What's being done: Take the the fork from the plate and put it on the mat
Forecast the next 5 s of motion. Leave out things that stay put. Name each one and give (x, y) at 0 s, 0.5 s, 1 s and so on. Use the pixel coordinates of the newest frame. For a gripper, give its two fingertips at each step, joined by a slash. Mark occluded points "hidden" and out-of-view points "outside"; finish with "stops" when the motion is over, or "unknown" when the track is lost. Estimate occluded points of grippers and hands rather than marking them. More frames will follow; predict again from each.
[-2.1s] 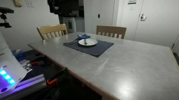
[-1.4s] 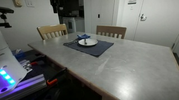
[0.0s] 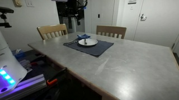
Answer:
gripper: (80, 25)/(71, 23) (86, 28)/(78, 27) (91, 33)/(83, 32) (90, 37)/(82, 36) (90, 35)/(82, 35) (90, 36)/(82, 35) (89, 36)/(82, 36) (89, 39)/(81, 40) (88, 42)/(83, 42) (87, 42)/(86, 42) (88, 42)/(87, 42)

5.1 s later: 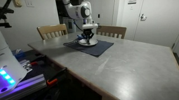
silver fork: (88, 42) (91, 40) (93, 38) (93, 39) (96, 38) (99, 37) (100, 37) stops
gripper: (88, 42)/(88, 42) (93, 39)/(92, 39) (93, 38)/(92, 38) (93, 39)/(92, 39) (98, 39)/(97, 39) (99, 38)/(99, 38) (100, 37)/(100, 38) (102, 38)/(102, 39) (102, 38)/(102, 38) (103, 36)/(103, 37) (104, 36)/(104, 37)

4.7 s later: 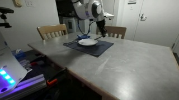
silver fork: (102, 37) (101, 37) (100, 36) (95, 36) (99, 39) (104, 42) (103, 44) (99, 47) (97, 48) stops
gripper: (104, 36)/(104, 37) (103, 36)/(104, 37) (102, 36)/(103, 37) (96, 35)/(97, 35) (99, 39)/(99, 39) (105, 42)/(106, 42) (103, 44)/(104, 44) (100, 46)/(101, 47) (98, 47)/(99, 47) (96, 47)/(100, 47) (97, 43)/(104, 44)

